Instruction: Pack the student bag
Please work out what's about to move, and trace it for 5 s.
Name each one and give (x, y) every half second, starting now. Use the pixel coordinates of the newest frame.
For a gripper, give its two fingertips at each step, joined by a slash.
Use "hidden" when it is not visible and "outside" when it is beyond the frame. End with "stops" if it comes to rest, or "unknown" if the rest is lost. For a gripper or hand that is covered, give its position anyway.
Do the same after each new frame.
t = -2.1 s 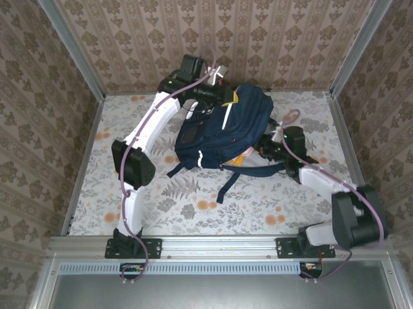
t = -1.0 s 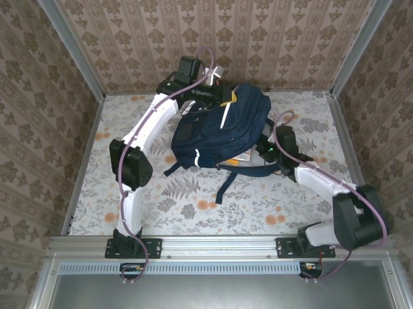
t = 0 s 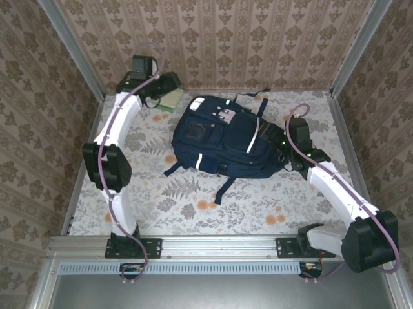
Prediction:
green book: (170, 99) (170, 99) (169, 100) (167, 104) (163, 112) (157, 133) (153, 162) (164, 182) (169, 185) stops
robot's left gripper: (167, 90)/(179, 83) (152, 99)/(167, 90) (158, 106)/(175, 104) (152, 109)/(167, 107) (151, 117)/(164, 115) (142, 151)/(154, 144) (144, 177)/(147, 174) (154, 196)/(157, 194) (154, 200)/(162, 194) stops
robot's right gripper: (264, 129)/(281, 139) (255, 128)/(271, 137) (251, 130)/(267, 140) (251, 129)/(267, 139) (253, 123)/(268, 133) (250, 121)/(264, 132) (210, 133)/(226, 134) (170, 167)/(186, 161) (176, 176)/(188, 170) (176, 178)/(185, 174) (174, 177)/(181, 175)

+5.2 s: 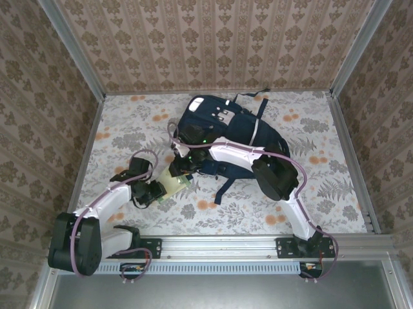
navy blue backpack: (229, 139) (229, 139) (229, 139) (230, 138) (230, 138) (236, 135) (241, 134) stops
green book: (171, 185) (171, 185) (171, 185) (169, 186) (167, 189) (171, 178) (174, 169) (174, 166) (173, 164) (171, 160) (167, 155)
robot's left gripper: (156, 199)/(163, 194) (157, 198)/(164, 194) (157, 198)/(164, 194) (154, 200)/(163, 195) (152, 202)/(163, 196) (145, 199)/(157, 188) (151, 192)/(159, 179) (148, 182)/(154, 168) (154, 176)/(157, 163) (154, 166)/(155, 162) (145, 160)/(146, 157)
robot's right gripper: (171, 176)/(178, 175) (165, 181)/(176, 181) (163, 181)/(174, 183) (170, 176)/(178, 177) (174, 176)/(176, 177) (178, 167)/(179, 167) (179, 158)/(179, 158) (179, 154)/(179, 154) (178, 150)/(179, 150) (179, 150)/(179, 150) (179, 150)/(186, 160)

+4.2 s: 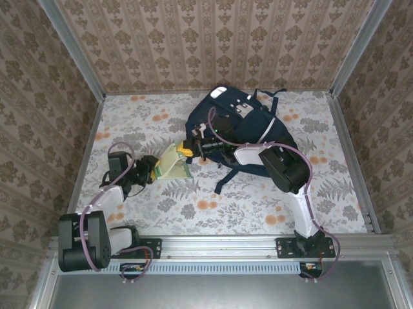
green book: (173, 163) (169, 158) (166, 154) (173, 142) (177, 141) (180, 140) (184, 138) (190, 137) (239, 124) (314, 132) (314, 142)
robot's left gripper: (157, 170)/(159, 161) (150, 166)/(151, 162) (146, 155)/(146, 153) (157, 136)/(157, 134) (158, 136)/(159, 134) (161, 136)/(162, 134) (163, 133)/(164, 131) (167, 134)/(168, 132) (198, 124)/(209, 121) (255, 126)/(266, 129) (266, 134)/(274, 133)
robot's right gripper: (178, 149)/(178, 150) (179, 150)/(180, 153) (181, 150)/(191, 163) (187, 143)/(193, 157) (193, 135)/(196, 150) (191, 134)/(193, 149) (193, 129)/(192, 141) (192, 137)/(192, 139) (252, 118)/(253, 120) (314, 134)/(316, 137) (315, 142)/(316, 145)

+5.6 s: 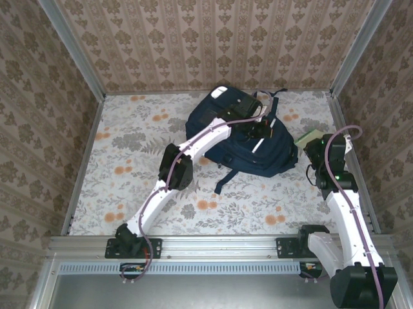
navy blue backpack: (241, 134) (243, 133) (230, 133) (227, 132) (224, 131) (222, 132) (219, 134) (210, 140) (199, 147) (192, 155) (185, 163)
green book: (312, 144) (314, 143) (276, 136) hidden hidden hidden hidden hidden hidden hidden hidden
robot's left gripper: (270, 136)/(270, 136) (250, 101)/(250, 101) (235, 99)/(235, 99) (233, 99)/(233, 99) (221, 94)/(221, 94) (219, 97)/(219, 97) (221, 103)/(221, 103) (217, 119)/(217, 119) (202, 149)/(202, 149) (195, 169)/(196, 169) (183, 175)/(183, 175)
robot's right gripper: (313, 143)/(315, 146) (314, 144)/(316, 147) (279, 138)/(280, 140) (242, 130)/(243, 132) (225, 118)/(234, 130) (252, 129)/(266, 137) (268, 147)/(278, 153) (250, 163)/(250, 163) (231, 170)/(242, 171) (244, 146)/(254, 151) (236, 141)/(241, 146)

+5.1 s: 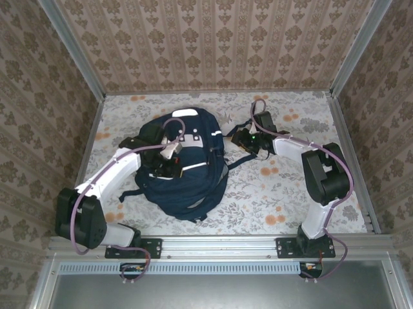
robot's left gripper: (180, 175)/(180, 175) (181, 171)/(181, 171) (179, 170)/(179, 170) (180, 175)/(180, 175) (179, 177)/(180, 177) (180, 177)/(180, 177) (180, 177)/(180, 177) (180, 176)/(180, 176) (180, 175)/(180, 175) (177, 161)/(187, 160) (209, 141)/(220, 142)
robot's right gripper: (232, 141)/(238, 145) (231, 144)/(237, 147) (227, 143)/(232, 151) (230, 144)/(236, 147) (226, 143)/(230, 153) (228, 152)/(234, 163) (220, 151)/(226, 163) (222, 156)/(225, 163) (223, 156)/(223, 156) (232, 158)/(232, 159) (234, 159)/(234, 159)

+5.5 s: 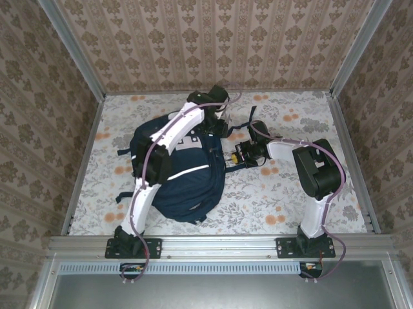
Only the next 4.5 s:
navy blue backpack: (179, 165) (179, 165) (179, 165) (179, 165) (179, 165) (176, 166) (165, 168) stops
robot's left gripper: (209, 133)/(221, 136) (210, 137)/(214, 137) (212, 138)/(212, 138) (212, 138)/(212, 138) (204, 146)/(216, 150) (217, 166)/(225, 172) (190, 173)/(198, 176) (168, 162)/(180, 162) (158, 164)/(170, 162) (154, 164)/(166, 162)
robot's right gripper: (233, 159)/(234, 159) (233, 158)/(233, 159) (234, 165)/(234, 166) (238, 157)/(241, 159) (247, 132)/(252, 132) (251, 135)/(258, 134) (235, 154)/(239, 148) (207, 173)/(209, 165) (206, 180)/(208, 171) (205, 178)/(205, 178)

